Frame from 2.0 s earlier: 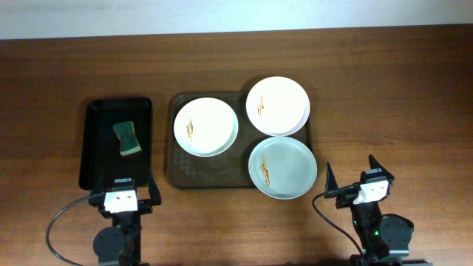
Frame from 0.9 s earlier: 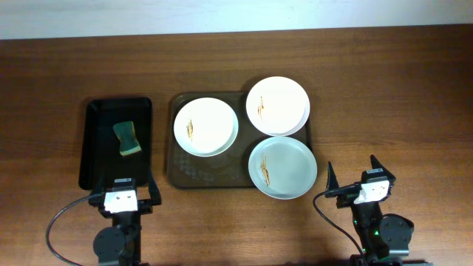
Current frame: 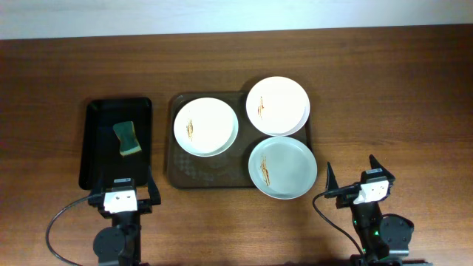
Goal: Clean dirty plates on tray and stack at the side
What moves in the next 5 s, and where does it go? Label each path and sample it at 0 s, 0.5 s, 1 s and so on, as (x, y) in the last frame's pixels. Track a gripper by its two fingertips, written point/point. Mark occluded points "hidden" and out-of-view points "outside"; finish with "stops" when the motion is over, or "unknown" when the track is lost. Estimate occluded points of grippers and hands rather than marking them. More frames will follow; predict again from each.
green and yellow sponge: (127, 138) (127, 138) (127, 138) (127, 138) (127, 138) (127, 138) (127, 138) (128, 139) (143, 135) (169, 128) (189, 126)
robot's left gripper: (106, 173)/(147, 168) (92, 166)/(137, 159) (69, 130)/(122, 125) (99, 92)/(143, 94) (123, 108)/(159, 106) (73, 120)/(111, 102) (98, 129)/(121, 118) (123, 138)/(131, 133) (126, 134)/(126, 134) (167, 104)/(167, 104) (193, 121)/(193, 121)
robot's right gripper: (329, 163)/(368, 156) (326, 162)/(366, 153) (343, 145)/(390, 135) (339, 113)/(381, 105) (282, 87)/(310, 92) (225, 119)/(243, 118) (233, 122)/(234, 122) (233, 122)/(233, 122) (232, 123)/(233, 123) (230, 125)/(230, 125) (232, 129)/(232, 129)

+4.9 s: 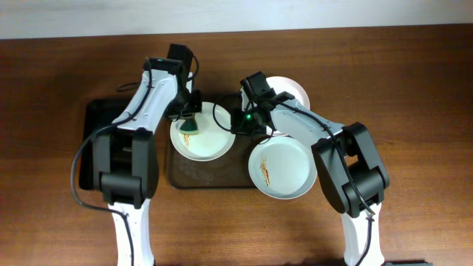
green and yellow sponge: (189, 122) (188, 141) (190, 115) (208, 122) (182, 144) (190, 116) (181, 94) (174, 90) (170, 89) (164, 86) (153, 85)
cream white plate: (202, 132) (202, 133) (205, 121) (205, 129) (202, 137) (208, 121) (206, 129) (211, 136) (230, 131) (238, 117) (230, 106)
robot's left gripper: (191, 117)/(191, 117) (190, 144)/(190, 144) (193, 107)/(193, 107) (209, 117)/(209, 117) (180, 141)/(180, 141) (192, 110)/(192, 110) (180, 86)/(180, 86) (169, 82)/(169, 82) (168, 81)/(168, 81) (167, 79)/(167, 79) (147, 77)/(147, 77)
robot's right gripper: (232, 129)/(232, 129) (232, 129)/(232, 129) (234, 127)/(234, 127) (235, 127)/(235, 127) (232, 129)/(232, 129) (236, 126)/(236, 126) (235, 128)/(235, 128) (236, 134)/(236, 134) (262, 125)/(262, 125) (273, 121)/(273, 121) (250, 111)/(250, 111)

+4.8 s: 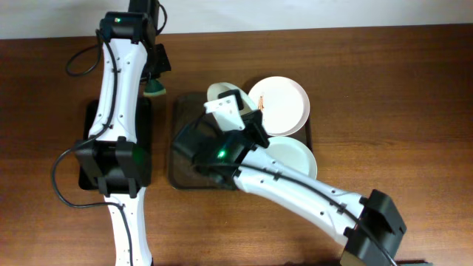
green and yellow sponge: (154, 84) (151, 85) (153, 85) (158, 84) (160, 84) (161, 84) (161, 84) (162, 87) (170, 94) (188, 120) (199, 141)
cream white plate: (233, 106) (225, 106) (270, 113) (342, 124) (367, 127) stops
pale blue plate: (282, 168) (282, 168) (282, 168) (282, 168) (282, 168) (283, 168) (282, 168) (244, 158) (214, 151) (211, 150) (212, 147)
robot's left gripper: (151, 77)/(151, 77) (147, 77)/(147, 77) (148, 79)/(148, 79) (153, 77)/(153, 77) (158, 77)/(158, 77) (158, 77)/(158, 77) (158, 77)/(158, 77) (158, 78)/(158, 78) (171, 87)/(171, 87) (189, 112)/(189, 112) (198, 152)/(198, 152)
robot's right gripper: (259, 112)/(259, 112) (246, 109)/(246, 109) (331, 97)/(331, 97) (401, 139)/(402, 139) (357, 124)/(374, 136) (311, 167)/(322, 169) (317, 174)/(318, 174) (247, 152)/(248, 152) (243, 144)/(255, 146) (241, 149)/(241, 149) (242, 150)/(242, 150)

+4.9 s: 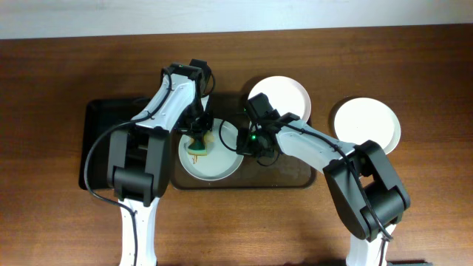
green and yellow sponge: (197, 143) (203, 134) (208, 125) (211, 131) (201, 144) (197, 139) (200, 129) (202, 145) (201, 126) (193, 115) (187, 105)
pale blue plate: (211, 149) (215, 142) (219, 134) (215, 141) (211, 147) (212, 147) (214, 143) (215, 141) (216, 136) (217, 141) (221, 142)
robot's left gripper: (200, 139)/(200, 139) (203, 145)/(203, 145) (213, 117)/(213, 117) (228, 127)/(228, 127) (185, 144)/(185, 144) (207, 129)/(207, 129) (199, 120)/(199, 120) (205, 137)/(205, 137) (201, 116)/(201, 116) (188, 101)/(188, 101) (184, 97)/(184, 97)
robot's right gripper: (242, 149)/(242, 149) (245, 147)/(245, 147) (247, 144)/(247, 144) (246, 145)/(247, 145) (241, 148)/(241, 148) (245, 146)/(245, 146) (244, 146)/(245, 146) (244, 146)/(245, 146) (244, 145)/(244, 145) (236, 144)/(246, 146) (258, 137)/(258, 137)

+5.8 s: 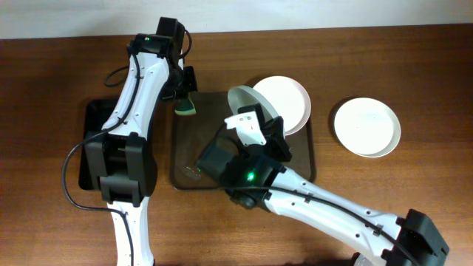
green and yellow sponge: (185, 103) (185, 103) (185, 103) (185, 103) (185, 104) (185, 105) (185, 105) (185, 105) (194, 107) (210, 120) (221, 132)
pale blue plate: (254, 111) (248, 111) (332, 114) (374, 120) (370, 124) stops
pinkish white plate: (279, 106) (279, 106) (279, 106) (279, 106) (279, 106) (279, 107) (263, 126) (251, 135) (237, 124) (230, 126) (229, 127)
robot's left gripper: (184, 96)/(184, 96) (184, 96)/(184, 96) (184, 96)/(184, 96) (184, 96)/(184, 96) (184, 96)/(184, 96) (184, 98)/(184, 98) (184, 98)/(184, 98) (184, 98)/(184, 98) (195, 99)/(195, 99) (214, 114)/(214, 114) (224, 127)/(224, 127)
robot's right gripper: (280, 119)/(280, 119) (275, 120)/(275, 120) (364, 112)/(365, 113) (391, 134)/(405, 147) (304, 107)/(311, 110) (299, 128)/(302, 130) (277, 151)/(286, 153) (272, 126)/(284, 123) (266, 132)/(266, 132) (259, 134)/(259, 134) (259, 134)/(259, 134)

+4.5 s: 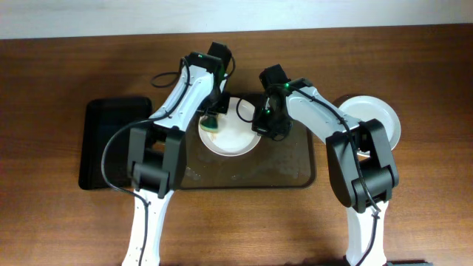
green and yellow sponge: (210, 120) (221, 132) (210, 120) (221, 128) (211, 122) (228, 126) (221, 133) (205, 118) (193, 91) (198, 93) (197, 94)
pinkish white plate: (230, 126) (229, 127) (229, 122) (223, 126) (220, 128) (220, 128) (219, 130) (220, 132) (254, 128) (288, 111) (290, 103)
robot's left gripper: (214, 114)/(214, 114) (224, 127)/(224, 127) (212, 114)/(212, 114) (229, 122)/(229, 122) (203, 122)/(203, 122) (230, 115)/(230, 115) (191, 133)/(191, 133) (226, 120)/(226, 120) (194, 87)/(194, 87) (201, 89)/(201, 89) (200, 89)/(200, 89)
robot's right gripper: (259, 134)/(259, 134) (259, 134)/(259, 134) (257, 135)/(257, 135) (253, 133)/(253, 133) (249, 137)/(249, 137) (248, 137)/(249, 137) (247, 138)/(247, 138) (248, 138)/(248, 138) (284, 139)/(284, 139) (319, 119)/(319, 119) (318, 100)/(318, 100)

